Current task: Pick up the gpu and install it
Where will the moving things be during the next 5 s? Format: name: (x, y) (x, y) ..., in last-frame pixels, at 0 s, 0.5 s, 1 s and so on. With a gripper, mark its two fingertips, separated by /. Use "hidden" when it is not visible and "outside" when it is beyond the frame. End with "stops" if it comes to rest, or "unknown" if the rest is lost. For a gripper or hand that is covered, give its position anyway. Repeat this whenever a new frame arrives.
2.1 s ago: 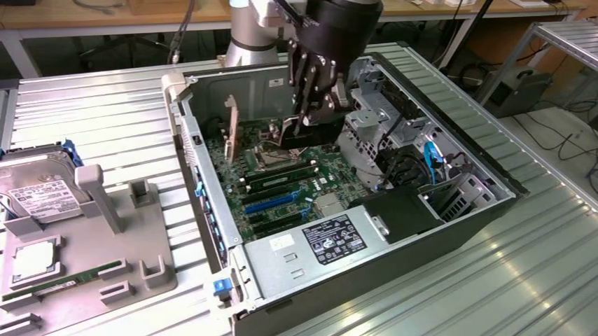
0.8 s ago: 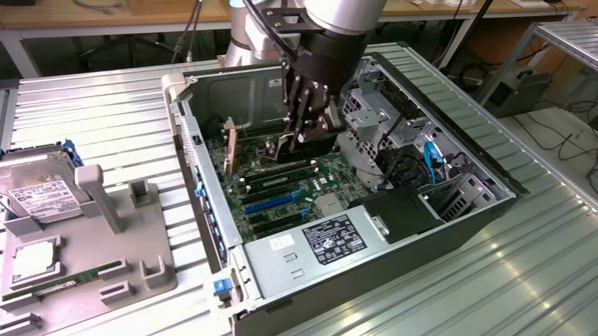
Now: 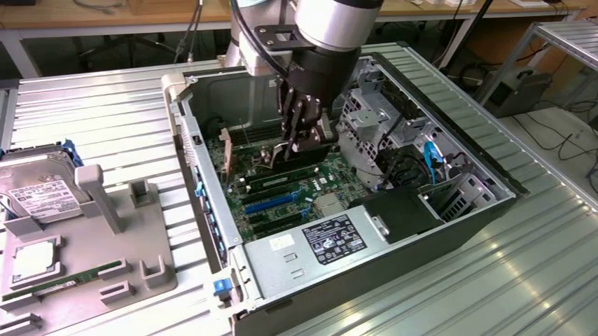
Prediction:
black graphics card with metal bracket: (283, 160) (282, 163) (281, 167) (280, 170) (278, 174) (278, 175) (278, 177) (278, 178) (277, 180) (276, 182) (276, 186)
gripper: (287, 147)/(292, 156) (286, 152)/(291, 160) (285, 157)/(290, 165) (284, 162)/(289, 170) (284, 167)/(288, 175) (283, 167)/(288, 175) (283, 169)/(287, 177) (281, 171)/(285, 179) (280, 173)/(285, 181) (280, 174)/(284, 182) (277, 177)/(281, 185)

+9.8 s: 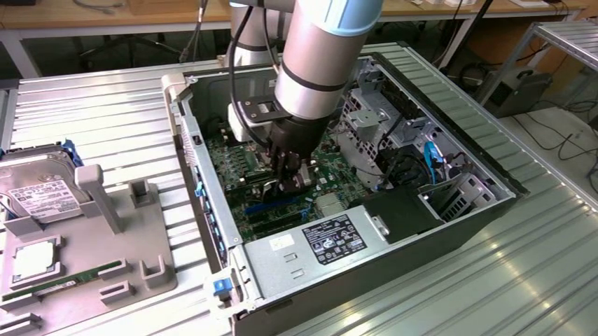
gripper: (274, 184)/(278, 192) (274, 185)/(278, 193) (273, 186)/(277, 194) (273, 188)/(277, 195) (273, 189)/(276, 197) (273, 189)/(276, 197) (271, 184)/(278, 199) (272, 171)/(281, 189) (273, 174)/(276, 182) (272, 179)/(272, 179) (272, 179)/(272, 179)

